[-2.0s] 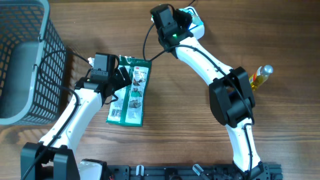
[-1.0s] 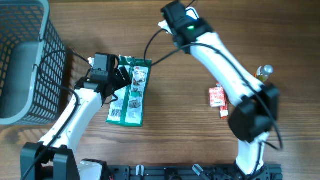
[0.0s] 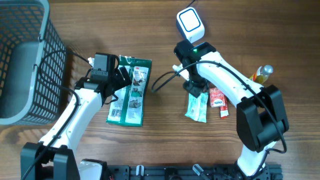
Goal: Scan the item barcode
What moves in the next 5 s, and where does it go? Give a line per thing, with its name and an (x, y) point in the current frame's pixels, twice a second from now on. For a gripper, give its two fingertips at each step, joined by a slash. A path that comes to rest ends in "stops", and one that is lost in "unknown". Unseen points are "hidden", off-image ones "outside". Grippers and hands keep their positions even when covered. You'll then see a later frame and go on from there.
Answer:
green 3M glove package: (130, 91) (130, 91) (130, 91) (130, 91) (130, 91) (130, 91) (130, 91) (130, 90) (134, 91) (143, 94) (151, 96)
light teal wipes packet: (197, 106) (197, 106) (200, 107) (210, 104) stops
small red tissue pack: (217, 97) (217, 97) (217, 97) (223, 93) (224, 92) hidden hidden hidden hidden hidden (224, 92)
robot's left gripper: (104, 86)/(125, 76) (104, 86)/(125, 76) (104, 86)/(125, 76) (104, 86)/(125, 76) (104, 86)/(125, 76) (104, 84)/(125, 74) (112, 80)/(115, 79) (114, 89)/(116, 89) (122, 90)/(122, 90) (133, 96)/(134, 95) (138, 96)/(139, 96)
robot's right gripper: (195, 94)/(204, 84) (182, 87)/(183, 87) (188, 109)/(188, 109) (202, 107)/(202, 107) (175, 95)/(182, 96) (169, 92)/(176, 94) (168, 92)/(176, 94) (168, 92)/(176, 94) (168, 92)/(176, 94) (167, 92)/(176, 94) (164, 100)/(171, 102)

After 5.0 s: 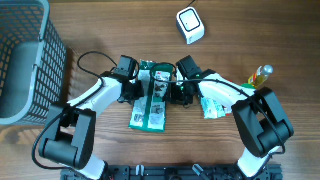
robot's right gripper: (164, 100)/(171, 102) (157, 104)/(164, 106) (152, 102)/(158, 105) (149, 102)/(154, 104) (150, 102)/(154, 104) stops

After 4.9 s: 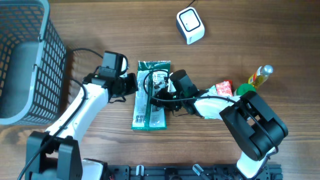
green 3M glove package: (151, 96) (153, 96) (152, 95) (152, 94) (152, 94) (152, 94) (152, 94) (166, 80) (184, 46) (176, 17) (180, 6)
robot's left gripper: (136, 87)/(136, 87) (139, 94)/(139, 94) (123, 83)/(125, 82) (104, 85)/(123, 80) (101, 84)/(123, 79) stops
robot's right gripper: (151, 102)/(154, 103) (154, 103)/(154, 103) (153, 102)/(153, 102) (153, 102)/(153, 102) (153, 102)/(153, 102) (153, 102)/(153, 102) (153, 102)/(153, 102) (167, 89)/(167, 89) (191, 60)/(191, 60) (192, 24)/(192, 24) (179, 2)/(180, 2)

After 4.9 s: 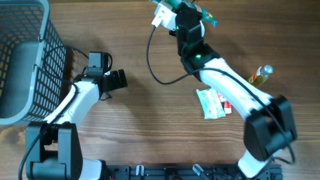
green 3M glove package: (182, 6) (169, 6) (169, 16) (170, 18) (175, 31) (195, 82) (194, 102) (188, 103) stops
robot's right gripper: (182, 4)/(182, 4) (178, 7)/(178, 7) (175, 18)/(176, 17) (173, 24)/(173, 24) (177, 25)/(177, 25) (192, 92)/(194, 92) (191, 103)/(208, 103) (188, 98)/(213, 98) (175, 71)/(198, 73) (173, 68)/(197, 69) (174, 68)/(197, 69)

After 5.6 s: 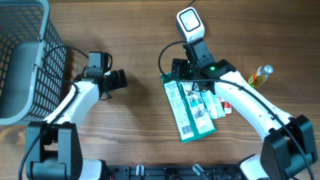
robot's right gripper: (173, 68)/(197, 69) (173, 68)/(197, 69) (173, 68)/(197, 69) (179, 56)/(204, 58) (229, 60)/(256, 61) (272, 81)/(301, 81) (272, 96)/(316, 83) (259, 107)/(300, 95) (240, 95)/(273, 86) (224, 94)/(250, 88) (222, 96)/(247, 91)

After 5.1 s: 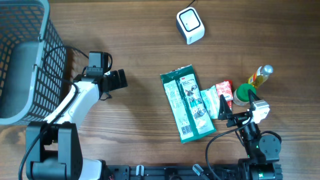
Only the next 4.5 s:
robot's left gripper: (101, 84)/(123, 79) (101, 84)/(123, 79) (101, 84)/(123, 79) (101, 84)/(123, 79) (96, 75)/(120, 69) (92, 69)/(116, 63) (83, 70)/(110, 64) (73, 74)/(102, 69) (74, 100)/(102, 95) (58, 109)/(90, 105)

